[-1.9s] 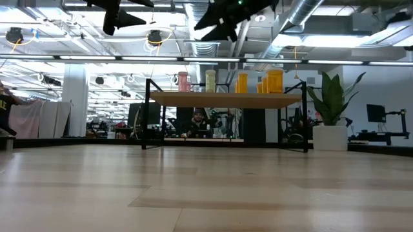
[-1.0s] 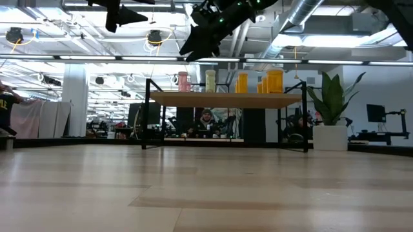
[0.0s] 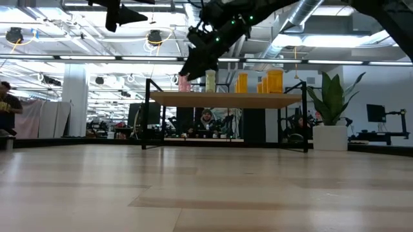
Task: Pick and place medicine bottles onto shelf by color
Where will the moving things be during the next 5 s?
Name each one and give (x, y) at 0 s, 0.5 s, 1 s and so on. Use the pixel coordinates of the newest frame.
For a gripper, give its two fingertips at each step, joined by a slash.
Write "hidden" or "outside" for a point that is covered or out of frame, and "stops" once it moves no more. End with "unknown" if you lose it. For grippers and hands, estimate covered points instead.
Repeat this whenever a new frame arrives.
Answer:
robot's right gripper: (179, 71)/(186, 77) (179, 69)/(185, 75) (179, 71)/(186, 77) (178, 71)/(185, 76) (179, 71)/(184, 75) (180, 72)/(183, 75) (180, 69)/(184, 72) (183, 66)/(187, 68) (182, 68)/(186, 70) (183, 77)/(186, 78) (183, 78)/(187, 79)

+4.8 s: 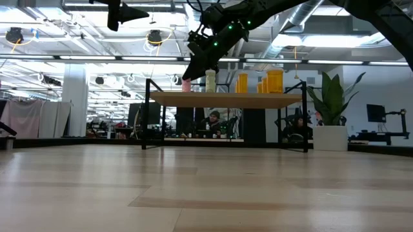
robot's left gripper: (150, 16)/outside (150, 16)/outside (150, 16)/outside (152, 4)/outside outside outside outside outside outside outside outside
robot's right gripper: (184, 78)/(187, 79) (183, 76)/(186, 78) (182, 76)/(187, 79) (192, 43)/(197, 48) outside/(241, 11) outside outside outside/(294, 1) outside/(291, 9) (288, 3)/(288, 13) (286, 2)/(287, 12)

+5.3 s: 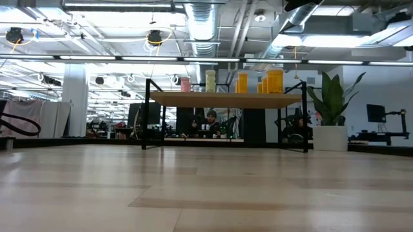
pink medicine bottle: hidden hidden (149, 24) (181, 48) (181, 74) (178, 80) stops
robot's left gripper: outside outside (171, 8)/outside (179, 43)/(182, 38) (177, 73)/(180, 70) (180, 76)/(183, 73) (181, 76)/(183, 74) (182, 75)/(187, 70) (189, 26)/(192, 13) outside (122, 4)/outside
robot's right gripper: (286, 1)/(286, 11) outside/(288, 11) outside/(292, 5) outside/(291, 1) outside/(286, 3) outside/(285, 4) outside/(285, 5) outside/(285, 5) outside outside outside/(283, 4)

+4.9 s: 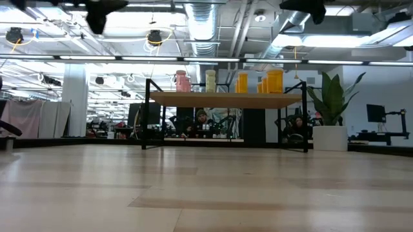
robot's left gripper: (131, 4)/outside (113, 23)/(106, 4) (110, 28)/(109, 26) (111, 40)/(111, 40) (113, 58)/(113, 58) (114, 61)/(114, 61) stops
robot's right gripper: outside/(280, 9) (306, 10)/(306, 10) (321, 45)/(321, 45) (318, 64)/(318, 64) (319, 69)/(319, 69) stops

